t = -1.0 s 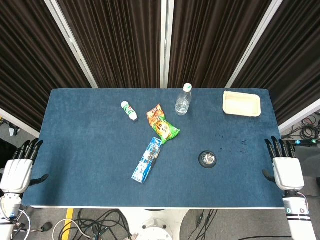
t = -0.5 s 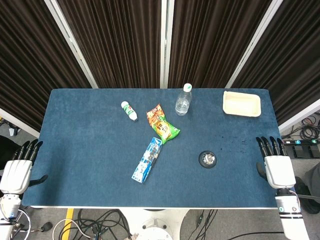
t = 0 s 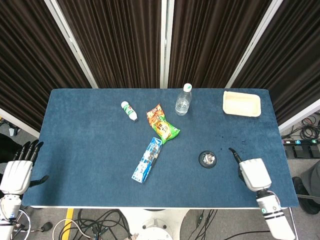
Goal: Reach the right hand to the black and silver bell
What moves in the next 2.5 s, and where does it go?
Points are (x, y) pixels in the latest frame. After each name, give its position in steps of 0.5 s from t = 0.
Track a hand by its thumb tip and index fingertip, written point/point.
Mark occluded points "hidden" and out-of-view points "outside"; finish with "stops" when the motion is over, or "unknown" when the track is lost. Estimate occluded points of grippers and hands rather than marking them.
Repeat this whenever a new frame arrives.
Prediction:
left robot hand: (48, 176)/(43, 143) (43, 177)/(37, 143) stops
right robot hand: (240, 169)/(230, 149) (223, 173)/(211, 154) (220, 173)/(210, 155) (221, 173)/(210, 155) (221, 173)/(211, 155) (224, 169)/(214, 149)

